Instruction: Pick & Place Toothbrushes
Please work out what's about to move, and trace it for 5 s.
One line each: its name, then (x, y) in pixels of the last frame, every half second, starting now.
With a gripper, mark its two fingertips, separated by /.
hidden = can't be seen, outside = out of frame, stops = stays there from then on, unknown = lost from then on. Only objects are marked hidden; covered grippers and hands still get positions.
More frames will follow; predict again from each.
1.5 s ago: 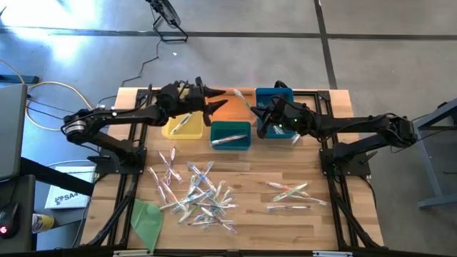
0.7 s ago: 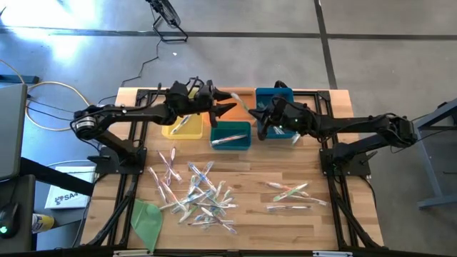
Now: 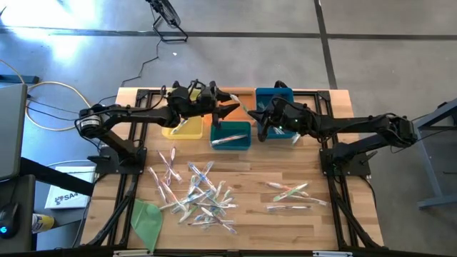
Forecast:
wrapped green toothbrush: (244, 107) (244, 107) (244, 107) (244, 107) (244, 106) (244, 106) (244, 107) (241, 103) (226, 95) (221, 92) (221, 98)
robot's left gripper: (239, 97)/(241, 105) (247, 98)/(247, 107) (247, 100)/(247, 108) (246, 98)/(247, 107) (247, 100)/(247, 107) (247, 103)/(247, 103) (247, 104)/(247, 104) (244, 98)/(244, 99) (233, 93)/(233, 93) (229, 92)/(229, 93) (233, 95)/(233, 95)
robot's right gripper: (248, 113)/(248, 113) (248, 113)/(248, 113) (249, 111)/(249, 111) (249, 110)/(249, 110) (249, 110)/(249, 110) (249, 111)/(249, 111) (248, 113)/(249, 112) (250, 114)/(255, 105) (259, 110)/(265, 103) stops

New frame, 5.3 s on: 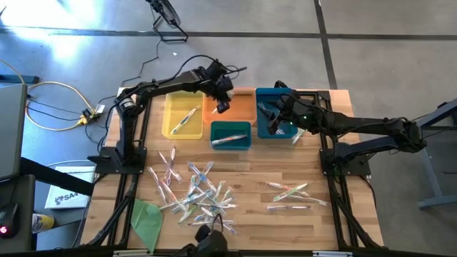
wrapped green toothbrush: (222, 102) (221, 106) (230, 111) stops
robot's left gripper: (230, 100)/(230, 100) (230, 102)/(231, 103) (234, 96)/(236, 100) (238, 98)/(238, 99) (234, 90)/(234, 90) (231, 97)/(231, 97) (225, 101)/(225, 101) (209, 97)/(209, 97) (192, 98)/(192, 98) stops
robot's right gripper: (260, 109)/(266, 102) (261, 110)/(266, 103) (261, 109)/(267, 102) (262, 108)/(268, 101) (262, 107)/(268, 101) (265, 102)/(271, 96) (270, 94)/(277, 90) (263, 97)/(270, 93) (255, 116)/(258, 110) (256, 125)/(258, 121) (266, 131)/(266, 130)

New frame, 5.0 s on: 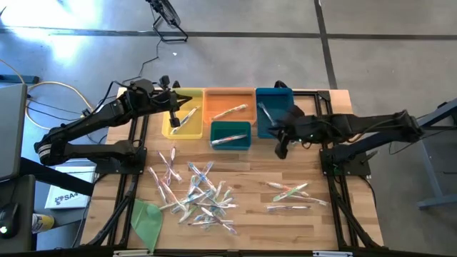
wrapped red toothbrush: (287, 188) (287, 188) (287, 188) (287, 188) (287, 188) (287, 188) (287, 188) (281, 181) (266, 158) (250, 142) (238, 133)
wrapped green toothbrush: (291, 192) (291, 192) (291, 192) (291, 192) (291, 192) (291, 192) (291, 191) (288, 186) (289, 168) (289, 162) (288, 160)
robot's right gripper: (266, 131)/(266, 130) (273, 159)/(273, 159) (273, 171)/(274, 168) (275, 184)/(275, 178) (277, 187)/(279, 182) (278, 193)/(279, 187) (277, 191)/(278, 188) (272, 183)/(272, 182) (258, 156)/(258, 155) (242, 132)/(242, 132) (226, 125)/(227, 125)

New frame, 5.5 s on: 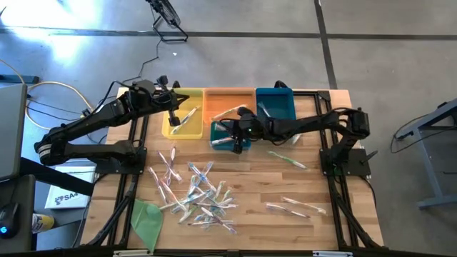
robot's right gripper: (224, 130)/(225, 130) (225, 131)/(225, 130) (224, 132)/(226, 125) (227, 118)/(228, 114) (229, 118)/(229, 118) (244, 117)/(244, 117) (264, 116)/(264, 115) (276, 135)/(277, 135) (292, 150)/(292, 150) (297, 154)/(297, 154) (298, 154)/(300, 151)

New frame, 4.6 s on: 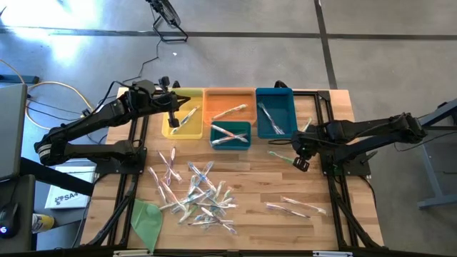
wrapped green toothbrush: (288, 160) (288, 160) (288, 160) (288, 160) (288, 160) (288, 160) (286, 160) (284, 160) (283, 161) (264, 137) (253, 113)
robot's left gripper: (190, 98)/(190, 98) (190, 98)/(190, 98) (190, 98)/(190, 98) (190, 98)/(190, 98) (190, 98)/(190, 98) (190, 98)/(190, 98) (190, 98)/(190, 98) (190, 98)/(190, 98) (190, 98)/(190, 98) (199, 95)/(199, 95) (216, 94)/(216, 94)
robot's right gripper: (297, 152)/(297, 152) (298, 155)/(300, 150) (294, 160)/(297, 154) (295, 164)/(298, 159) (292, 166)/(296, 160) (292, 167)/(294, 163) (292, 167)/(293, 165) (292, 167)/(293, 167) (285, 166)/(286, 165) (265, 141)/(266, 140) (255, 117)/(255, 117)

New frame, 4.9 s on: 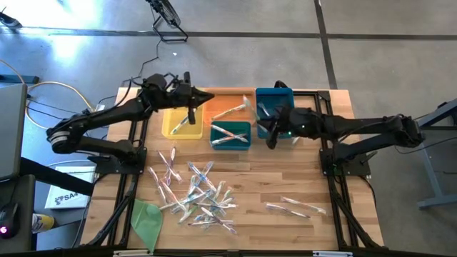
wrapped green toothbrush: (255, 114) (247, 109) (243, 108) (239, 107) (239, 107) (239, 107) (233, 100) (227, 94) (226, 93) (226, 99) (225, 101)
robot's left gripper: (215, 96)/(215, 96) (217, 87)/(218, 92) (222, 95)/(223, 103) (237, 97)/(237, 106) (240, 99)/(240, 107) (240, 102)/(240, 103) (239, 101)/(239, 102) (229, 86)/(229, 87) (231, 87)/(231, 87) (231, 96)/(231, 96) (229, 99)/(229, 99)
robot's right gripper: (257, 121)/(257, 120) (247, 114)/(247, 114) (238, 112)/(238, 111) (238, 111)/(239, 111) (239, 110)/(239, 109) (239, 110)/(239, 109) (240, 114)/(243, 106) (256, 108)/(263, 98) (259, 100)/(267, 91) (263, 96)/(270, 88) (263, 96)/(271, 89)

